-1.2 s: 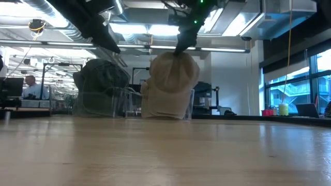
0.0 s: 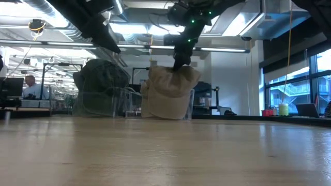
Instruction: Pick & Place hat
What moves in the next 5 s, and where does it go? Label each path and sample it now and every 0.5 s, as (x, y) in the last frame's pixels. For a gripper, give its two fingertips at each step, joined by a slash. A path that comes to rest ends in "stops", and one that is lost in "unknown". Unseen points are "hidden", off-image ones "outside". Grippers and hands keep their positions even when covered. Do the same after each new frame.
robot's left gripper: (119, 52)/(120, 52) (119, 50)/(120, 51) (107, 26)/(108, 24) (98, 37)/(98, 34) (94, 40)/(94, 38) (94, 49)/(94, 46) (93, 55)/(93, 53) (94, 60)/(94, 57) stops
robot's right gripper: (174, 70)/(175, 69) (175, 59)/(177, 54) (208, 32)/(209, 36) (236, 31)/(232, 40) (252, 31)/(245, 42) (264, 24)/(253, 35) (271, 18)/(258, 30) (265, 24)/(255, 35) (260, 33)/(253, 42) (252, 51)/(251, 58) (252, 52)/(251, 58)

